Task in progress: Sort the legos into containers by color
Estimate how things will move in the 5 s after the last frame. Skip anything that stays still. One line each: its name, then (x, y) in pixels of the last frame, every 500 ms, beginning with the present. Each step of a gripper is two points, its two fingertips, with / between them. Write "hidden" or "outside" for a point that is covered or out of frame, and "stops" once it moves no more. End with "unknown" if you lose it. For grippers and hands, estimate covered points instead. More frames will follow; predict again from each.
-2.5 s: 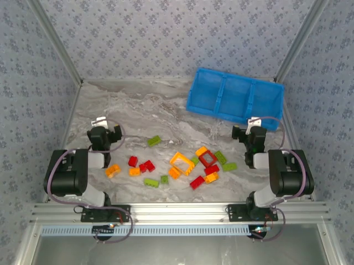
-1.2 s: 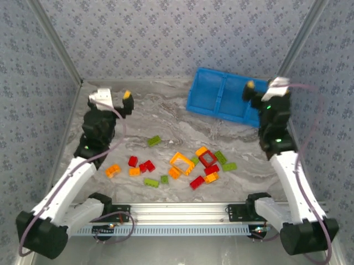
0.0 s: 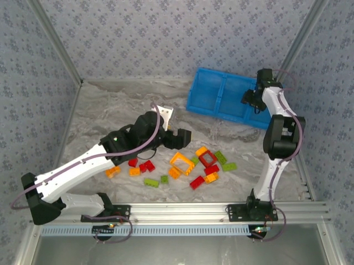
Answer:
blue three-compartment bin: (236, 98) (235, 98) (202, 103) (195, 102) (188, 102) (184, 102) stops
red lego window frame: (207, 158) (207, 158) (207, 158) (207, 158) (207, 158) (207, 159) (208, 159) (208, 159) hidden (218, 102) (219, 101)
robot's left gripper: (170, 128)/(189, 133) (163, 125)/(183, 130) (143, 127)/(164, 130) (134, 133)/(155, 135) (137, 137)/(158, 139) (146, 153)/(163, 155) (155, 161)/(170, 164) (156, 161)/(172, 164) (162, 152)/(178, 156) (170, 118)/(187, 118) (169, 117)/(186, 117)
robot's right gripper: (245, 102)/(256, 106) (246, 101)/(249, 102) (215, 104)/(218, 104) (197, 103)/(201, 103) (197, 98)/(206, 98) (200, 151)/(207, 149) (201, 160)/(207, 158) (203, 162)/(206, 160) (203, 141)/(205, 140) (213, 100)/(215, 100) (214, 99)/(216, 99)

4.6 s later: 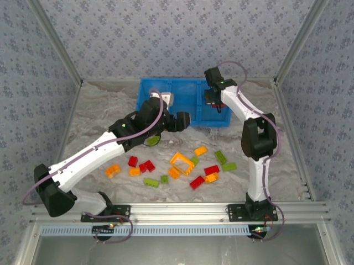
long green lego brick: (154, 141) (154, 141) (154, 141) (154, 141) hidden (154, 141) (154, 141) hidden hidden (160, 112) (159, 112)
robot's left gripper: (170, 116)/(187, 117) (169, 118)/(185, 118) (167, 118)/(184, 118) (148, 125)/(165, 124) (144, 141)/(158, 147) (146, 138)/(158, 144) (151, 141)/(156, 143) (148, 109)/(153, 110) (153, 107)/(158, 107) (153, 108)/(163, 107) (146, 106)/(158, 104)
robot's right gripper: (214, 100)/(215, 100) (214, 99)/(216, 99) (210, 97)/(218, 97) (205, 89)/(214, 89) (180, 162)/(191, 154) (177, 167)/(188, 158) (178, 166)/(189, 158) (174, 150)/(187, 143) (152, 133)/(165, 125) (147, 135)/(160, 126) (186, 143)/(194, 137)

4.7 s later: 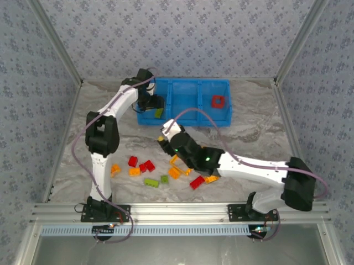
orange lego window frame: (182, 163) (182, 163) (182, 163) (183, 163) (183, 147) (182, 125) (182, 102) (182, 98) (182, 101) stops
robot's left gripper: (150, 109)/(161, 107) (153, 126)/(166, 126) (138, 159)/(150, 160) (139, 159)/(152, 159) (143, 157)/(155, 157) (153, 136)/(167, 136) (159, 121)/(175, 123) (159, 121)/(175, 123) (157, 125)/(173, 127) (145, 130)/(161, 129) (135, 140)/(150, 138)
robot's right gripper: (162, 136)/(173, 129) (189, 153)/(195, 147) (185, 157)/(190, 152) (186, 158)/(188, 155) (188, 150)/(189, 150) (192, 106)/(193, 106) (189, 95)/(189, 95) (185, 99)/(186, 99) (183, 90)/(187, 91) (192, 87)/(200, 87) (186, 128)/(194, 125)

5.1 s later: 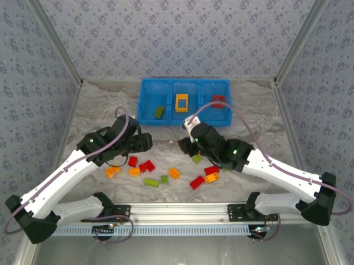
long green lego brick: (151, 182) (151, 182) (151, 182) (151, 182) (151, 181) (151, 161) (151, 125) (150, 111) (147, 114) stops
robot's left gripper: (133, 143)/(148, 141) (133, 175)/(146, 171) (141, 184)/(149, 173) (146, 186)/(153, 176) (148, 184)/(151, 179) (147, 157)/(149, 154) (151, 106)/(154, 105) (148, 111)/(151, 111) (145, 106)/(154, 105) (141, 126)/(157, 127) (137, 162)/(149, 164)
robot's right gripper: (181, 139)/(189, 135) (168, 176)/(175, 166) (166, 189)/(173, 176) (166, 187)/(173, 175) (166, 187)/(174, 174) (169, 171)/(179, 160) (170, 133)/(183, 127) (167, 134)/(180, 128) (171, 133)/(184, 127) (172, 156)/(183, 148) (169, 175)/(180, 167)

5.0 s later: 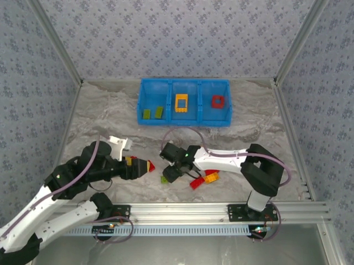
robot's left gripper: (137, 162)/(149, 164) (140, 161)/(153, 163) (147, 154)/(160, 155) (155, 134)/(169, 134) (158, 134)/(172, 135) (156, 136)/(170, 137) (133, 146)/(148, 143) (127, 156)/(141, 152) (150, 177)/(165, 175) (161, 178)/(171, 177) (162, 179)/(172, 179)
robot's right gripper: (169, 175)/(180, 167) (172, 177)/(181, 170) (175, 156)/(181, 153) (180, 110)/(186, 109) (176, 112)/(183, 112) (175, 108)/(184, 107) (169, 133)/(179, 128) (170, 159)/(180, 151) (178, 180)/(187, 168) (186, 183)/(195, 171) (187, 181)/(197, 170)

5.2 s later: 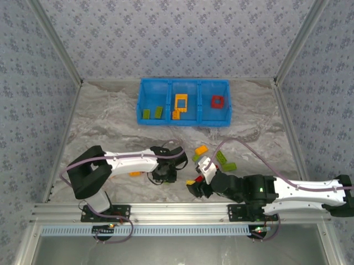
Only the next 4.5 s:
small green lego brick: (165, 179) hidden hidden (152, 111) stops
robot's left gripper: (163, 180)/(169, 180) (154, 138)/(160, 137) (147, 110)/(152, 109) (149, 110)/(155, 110) (146, 107)/(156, 106) (119, 128)/(134, 123) (97, 165)/(112, 158) (97, 167)/(112, 159) (99, 167)/(114, 160) (109, 165)/(123, 158)
robot's right gripper: (187, 181)/(198, 169) (183, 161)/(195, 152) (162, 138)/(176, 130) (163, 137)/(177, 130) (165, 140)/(179, 133) (151, 161)/(162, 150) (128, 164)/(141, 152) (130, 165)/(142, 155) (136, 159)/(146, 151) (142, 156)/(149, 151)

